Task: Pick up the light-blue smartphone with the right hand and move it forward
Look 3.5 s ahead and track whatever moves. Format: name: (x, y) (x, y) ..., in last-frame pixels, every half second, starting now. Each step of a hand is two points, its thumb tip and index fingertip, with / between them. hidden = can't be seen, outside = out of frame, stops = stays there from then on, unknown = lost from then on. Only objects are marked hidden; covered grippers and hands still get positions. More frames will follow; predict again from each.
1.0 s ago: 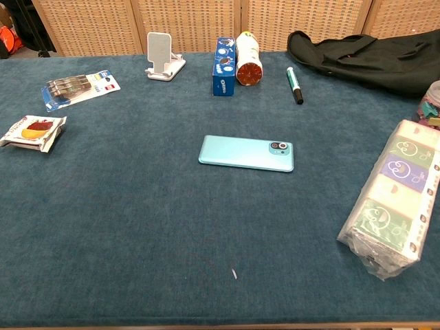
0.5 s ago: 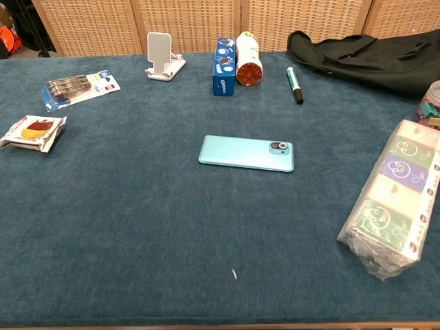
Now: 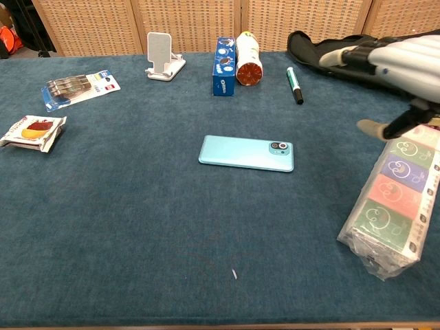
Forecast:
light-blue smartphone: (247, 153) (247, 153) (247, 153) (247, 153) (248, 152) (249, 145) (247, 129) (252, 123)
right robot hand: (359, 124)/(321, 63) (274, 159)/(240, 110) (247, 172)/(218, 130) (244, 171)/(217, 134) (247, 168)/(223, 134) (247, 158)/(225, 130) (243, 125)/(228, 113) (259, 99)/(250, 93)

